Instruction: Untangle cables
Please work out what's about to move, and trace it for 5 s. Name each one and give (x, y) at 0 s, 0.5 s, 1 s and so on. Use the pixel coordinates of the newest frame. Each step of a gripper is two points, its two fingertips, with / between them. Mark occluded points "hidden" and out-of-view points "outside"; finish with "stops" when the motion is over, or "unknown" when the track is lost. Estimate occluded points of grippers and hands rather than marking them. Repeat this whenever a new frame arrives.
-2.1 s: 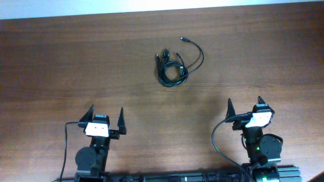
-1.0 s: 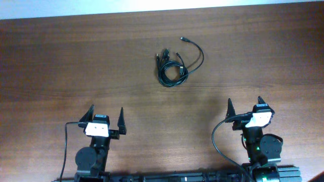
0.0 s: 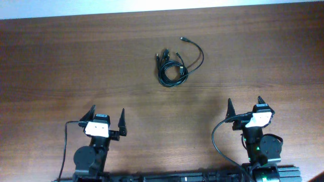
tangled black cable bundle: (176, 68) (176, 68) (176, 68) (176, 68) (176, 68) (176, 68) (176, 68) (176, 68) (177, 82) (173, 81) (171, 86)
robot's left gripper: (96, 105)/(123, 109) (96, 93)/(123, 97) (112, 84)/(136, 90) (139, 96)/(160, 105) (142, 93)/(162, 101) (142, 94)/(162, 101) (148, 76)/(167, 81) (156, 76)/(166, 78) (157, 87)/(157, 87) (153, 79)/(153, 79) (148, 91)/(148, 91)

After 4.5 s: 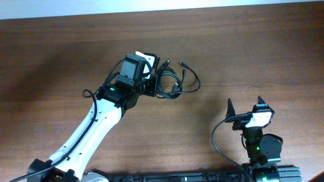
tangled black cable bundle: (173, 81) (171, 86) (164, 87) (159, 86) (170, 95) (163, 93) (160, 89) (164, 86) (163, 84) stops
robot's left gripper: (153, 79)/(153, 79) (148, 91)/(148, 91) (152, 78)/(152, 78) (148, 88)/(148, 88) (153, 92)/(153, 92) (143, 88)/(143, 88) (140, 87)/(140, 87) (159, 82)/(159, 82) (142, 82)/(142, 82) stops

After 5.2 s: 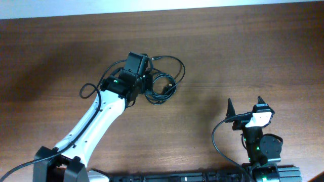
tangled black cable bundle: (163, 83) (170, 90) (167, 90) (164, 89) (163, 88) (163, 88) (163, 88) (163, 88) (163, 87) (170, 86) (177, 88)
robot's left gripper: (143, 81)/(143, 81) (154, 85)/(154, 85) (143, 86)/(143, 86) (142, 87)/(142, 87) (142, 87)/(142, 87) (142, 87)/(142, 87) (142, 87)/(142, 87) (142, 85)/(142, 85) (143, 83)/(143, 83) (156, 81)/(156, 81) (158, 82)/(158, 82)
robot's right gripper: (230, 99)/(257, 97) (230, 99)/(257, 97) (230, 99)/(257, 97) (230, 99)/(257, 97) (230, 99)/(257, 97) (230, 99)/(257, 97) (230, 99)/(257, 97) (230, 99)/(257, 97) (230, 99)/(257, 97) (227, 101)/(253, 98) (201, 85)/(219, 82)

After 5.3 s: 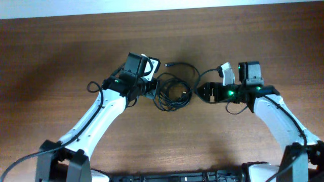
tangled black cable bundle: (174, 90) (176, 91) (177, 92) (178, 92) (179, 90) (180, 88) (177, 84) (173, 79) (174, 76) (183, 77) (185, 84)
robot's left gripper: (154, 85)/(154, 85) (147, 87)/(158, 90) (157, 92)/(162, 93) (166, 97)/(166, 97) (179, 82)/(179, 82) (178, 77)/(178, 77) (171, 73)/(171, 73) (162, 69)/(162, 69) (162, 68)/(162, 68) (125, 75)/(125, 75) (104, 78)/(104, 78)
robot's right gripper: (196, 92)/(212, 92) (205, 83)/(229, 79) (205, 82)/(229, 79) (203, 84)/(227, 80) (183, 91)/(199, 85) (179, 99)/(191, 91) (181, 92)/(184, 89) (170, 89)/(177, 78) (172, 83)/(172, 83) (200, 80)/(201, 80) (244, 73)/(250, 75)

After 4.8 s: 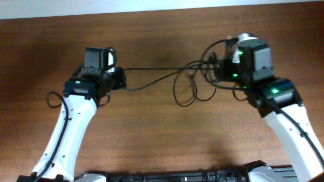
tangled black cable bundle: (195, 76) (170, 96) (165, 100) (164, 97) (161, 82) (156, 84) (163, 77) (163, 80) (162, 83) (167, 84) (176, 85)
robot's left gripper: (119, 77)/(119, 77) (104, 81)/(120, 75) (165, 90)/(177, 94) (178, 96)/(178, 96) (172, 74)/(172, 74) (163, 77)/(163, 77) (167, 69)/(167, 69) (171, 65)/(171, 65) (164, 69)/(164, 69) (146, 69)/(146, 69) (172, 84)/(172, 84)
robot's right gripper: (225, 61)/(225, 62) (242, 74)/(250, 76) (239, 76)/(249, 79) (234, 79)/(245, 82) (223, 78)/(234, 82) (215, 80)/(226, 83) (196, 73)/(204, 75) (183, 69)/(186, 69) (205, 77)/(205, 77) (202, 72)/(214, 74) (186, 72)/(196, 70)

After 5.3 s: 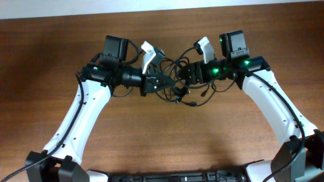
tangled black cable bundle: (181, 85) (183, 85) (173, 86) (156, 84) (155, 83) (159, 83) (163, 82) (168, 81) (179, 81) (213, 85) (215, 88)
robot's left gripper: (174, 82)/(174, 82) (169, 85)/(169, 85) (148, 70)/(148, 70) (134, 67)/(155, 76) (138, 69)/(153, 71) (154, 83)/(154, 83) (160, 55)/(160, 55) (166, 56)/(168, 57) (139, 61)/(148, 63) (156, 74)/(173, 81) (162, 80)/(178, 88)
robot's right gripper: (179, 74)/(189, 71) (200, 76)/(200, 76) (221, 79)/(234, 81) (211, 81)/(226, 81) (218, 79)/(233, 80) (217, 79)/(233, 80) (190, 65)/(205, 62) (203, 65)/(204, 65) (201, 55)/(202, 55) (245, 61)/(257, 64) (224, 77)/(237, 81)

